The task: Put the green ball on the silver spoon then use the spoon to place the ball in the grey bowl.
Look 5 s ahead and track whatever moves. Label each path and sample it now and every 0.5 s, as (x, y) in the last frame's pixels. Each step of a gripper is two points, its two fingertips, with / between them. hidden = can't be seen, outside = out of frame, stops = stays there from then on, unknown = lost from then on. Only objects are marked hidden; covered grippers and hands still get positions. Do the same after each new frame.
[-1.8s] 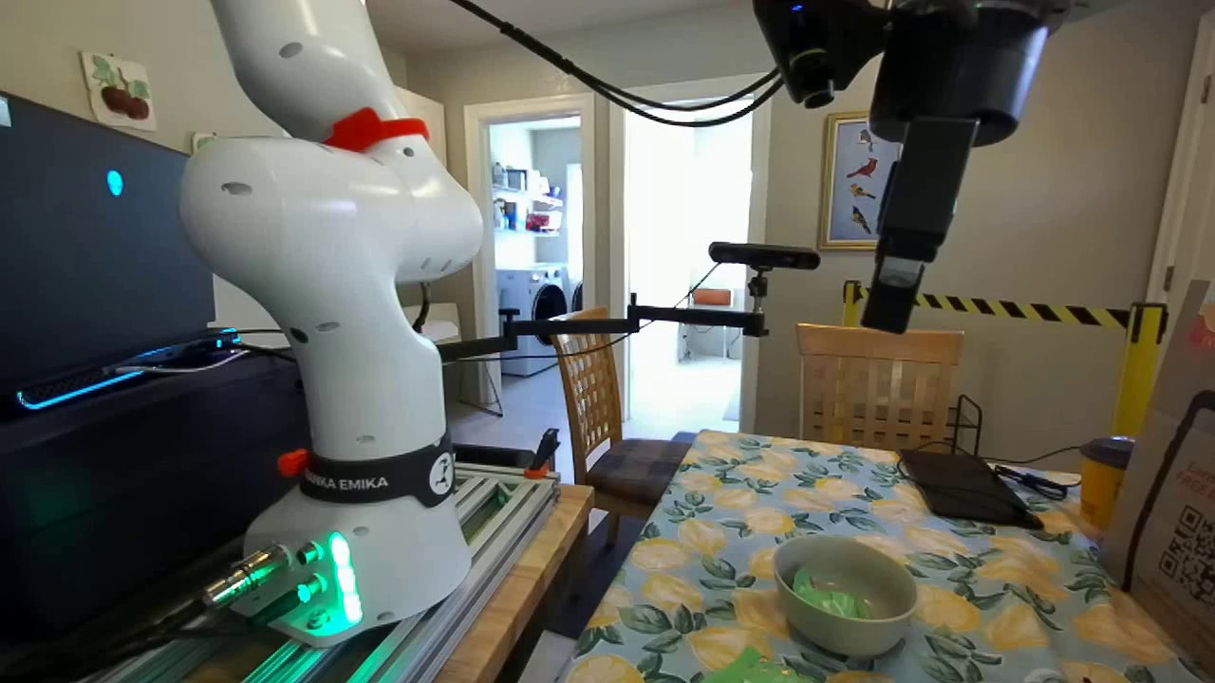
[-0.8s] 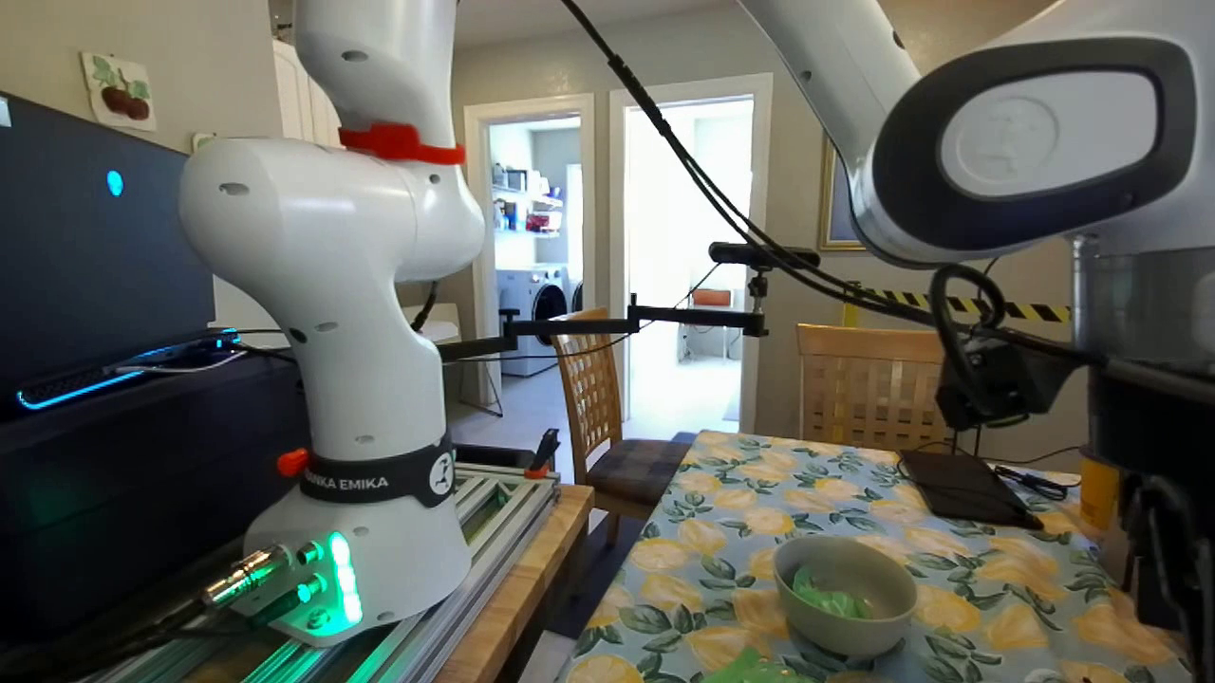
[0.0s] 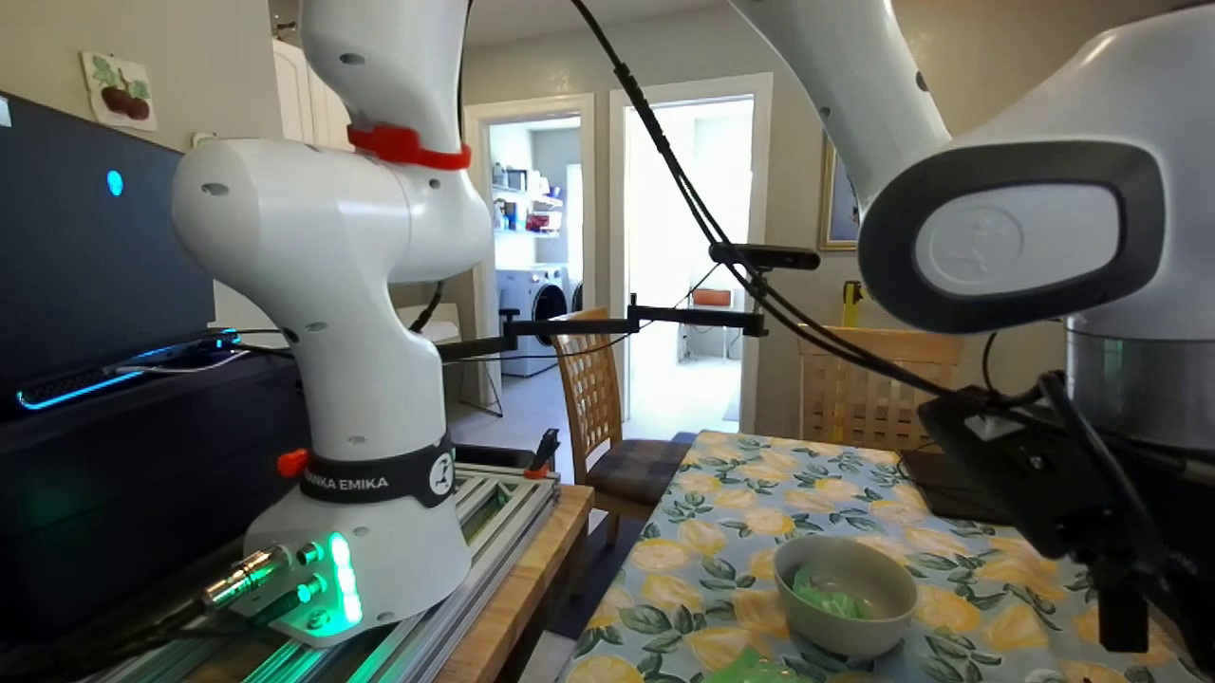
gripper: outside/(1128, 655) outside outside outside outside outside outside outside outside stops

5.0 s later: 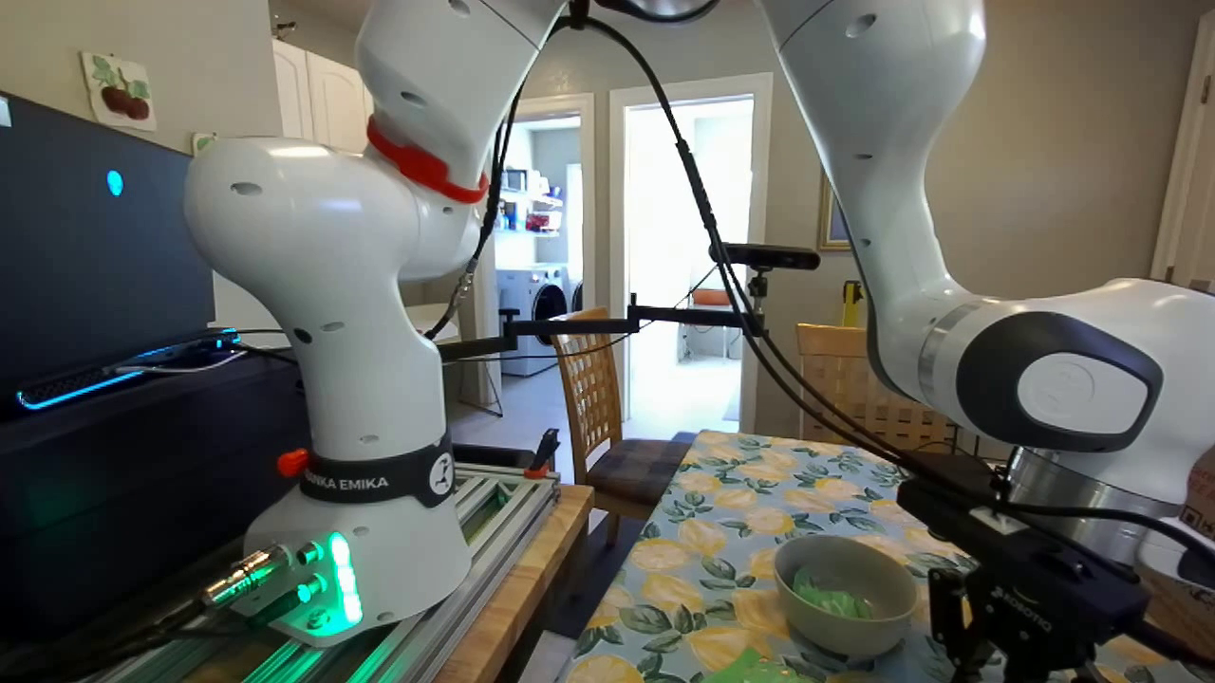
gripper: outside outside outside/(927, 675) outside outside outside outside outside outside outside outside

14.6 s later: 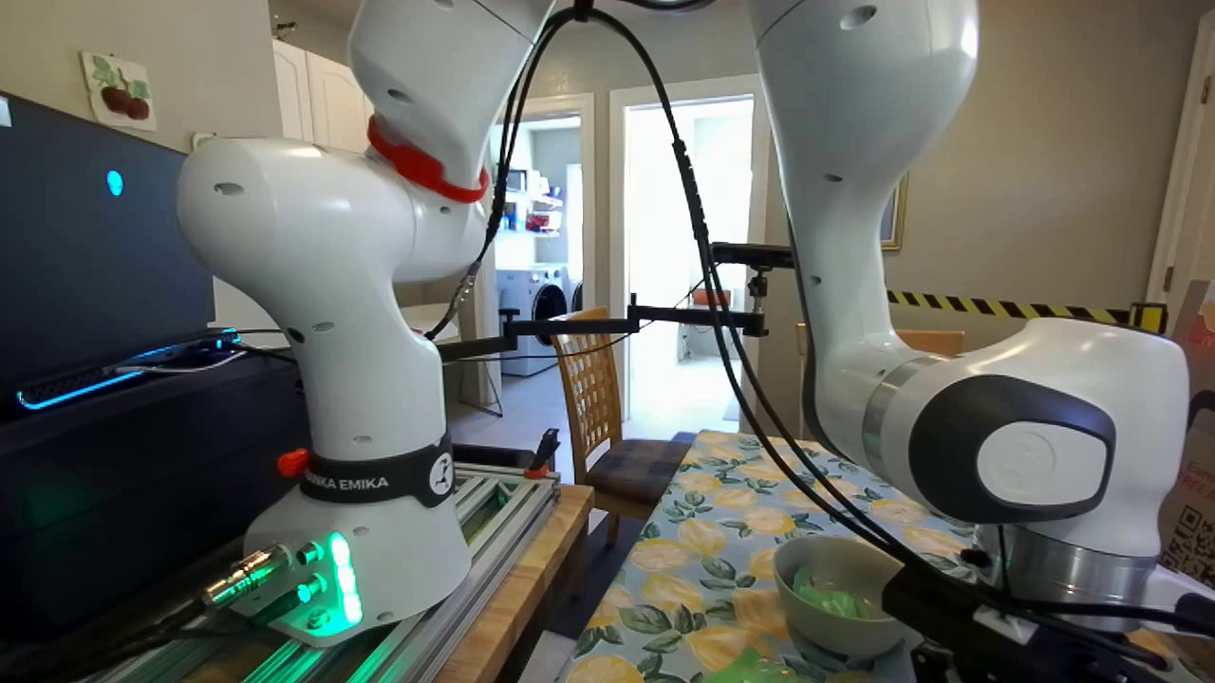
green ball: hidden hidden hidden hidden hidden (966, 629) (931, 592) (906, 575) (882, 565) (871, 563) (869, 564)
silver spoon: hidden hidden hidden hidden hidden (956, 670) (913, 653) (888, 638) (867, 621) (865, 610) (869, 602)
gripper: outside outside outside outside outside outside (932, 655)/(912, 646) (907, 630)/(888, 622) (882, 616)/(863, 609) (871, 607)/(853, 601) (883, 612)/(864, 605)

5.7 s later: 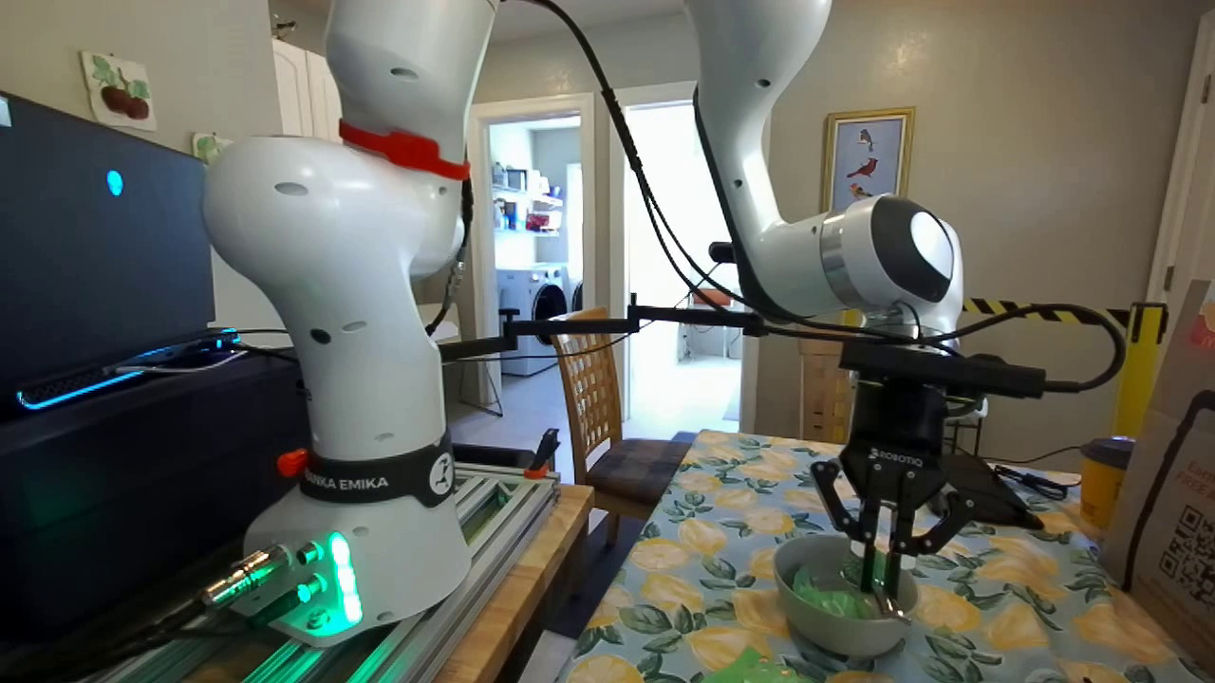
green ball: (869, 565) (854, 557) (839, 566) (833, 574) stops
silver spoon: (875, 592) (865, 573) (860, 553) (878, 546) (936, 572) (998, 629) (1021, 664) hidden hidden hidden hidden
gripper: (886, 598)/(868, 592) (882, 583)/(864, 577) (865, 556)/(848, 550) (875, 549)/(857, 543) (950, 570)/(930, 566) (1011, 661)/(987, 653) outside outside outside outside outside

